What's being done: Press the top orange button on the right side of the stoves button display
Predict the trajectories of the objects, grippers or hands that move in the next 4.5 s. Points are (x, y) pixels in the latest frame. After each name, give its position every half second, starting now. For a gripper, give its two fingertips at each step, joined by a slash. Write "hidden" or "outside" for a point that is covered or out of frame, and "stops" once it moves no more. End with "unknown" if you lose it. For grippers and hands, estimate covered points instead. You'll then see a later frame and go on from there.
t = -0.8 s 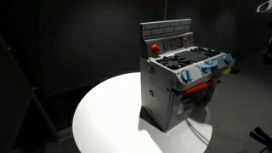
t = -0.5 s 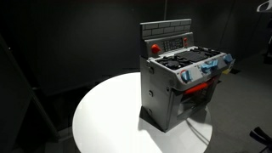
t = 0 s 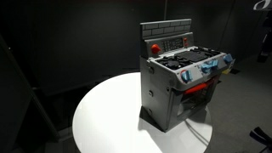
black robot gripper: (259, 61)/(265, 61) (236, 51)/(241, 50) (216, 47)/(224, 42) (205, 44)/(215, 38) (198, 42)/(210, 34) (193, 41)/(203, 34) (190, 41)/(200, 34) (187, 40)/(198, 33) (189, 40)/(200, 33) (202, 40)/(213, 33)

